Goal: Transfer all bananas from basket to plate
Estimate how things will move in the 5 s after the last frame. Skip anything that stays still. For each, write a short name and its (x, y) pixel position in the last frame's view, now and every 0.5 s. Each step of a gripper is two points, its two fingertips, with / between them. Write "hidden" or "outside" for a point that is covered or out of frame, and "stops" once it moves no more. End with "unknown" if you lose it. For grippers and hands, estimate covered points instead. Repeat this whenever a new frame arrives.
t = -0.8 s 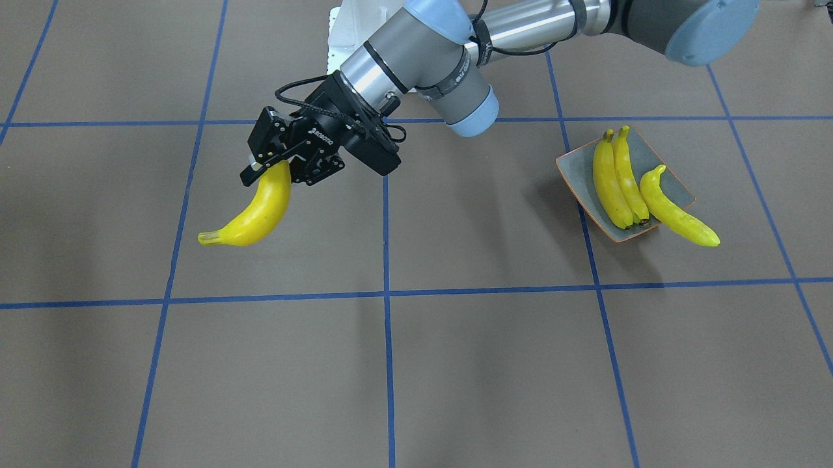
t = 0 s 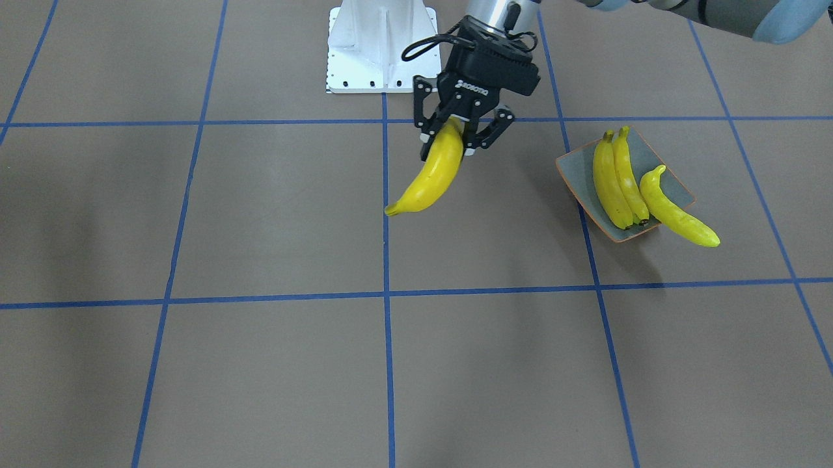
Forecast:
curved yellow banana: (433, 174) (511, 174) (588, 173) (629, 179) (639, 184) (636, 187) (634, 189) (634, 190) (634, 191) (632, 186) (631, 181)
robot's left gripper: (455, 168)/(428, 159) (550, 160)/(524, 154) (619, 164)/(593, 159) (651, 168)/(626, 165) (653, 179)/(630, 175) (647, 179)/(625, 175) (646, 179)/(624, 175) (646, 179)/(625, 175) (654, 179)/(620, 173) (660, 177)/(615, 168) (663, 174)/(617, 164)
robot's right gripper: outside outside outside outside (13, 276)/outside stops

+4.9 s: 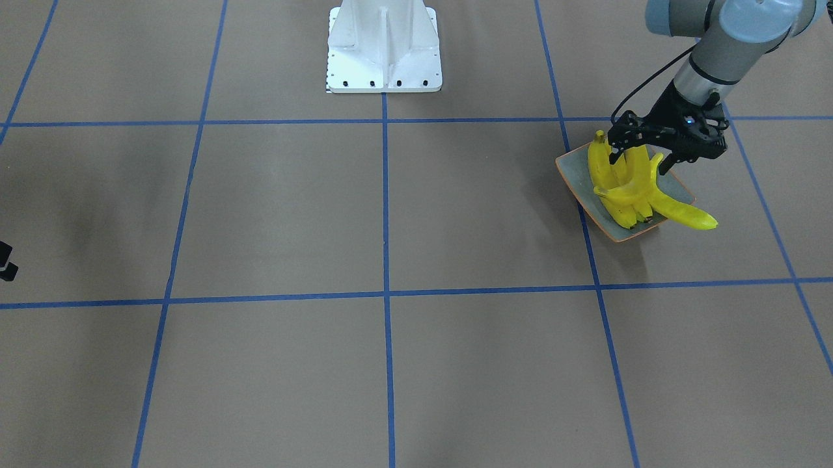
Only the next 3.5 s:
robot's left gripper: (658, 173)/(613, 162) (721, 192)/(664, 179) outside/(796, 201) outside outside outside stops
robot's right gripper: (21, 276)/outside (3, 284)/outside outside outside outside outside stops

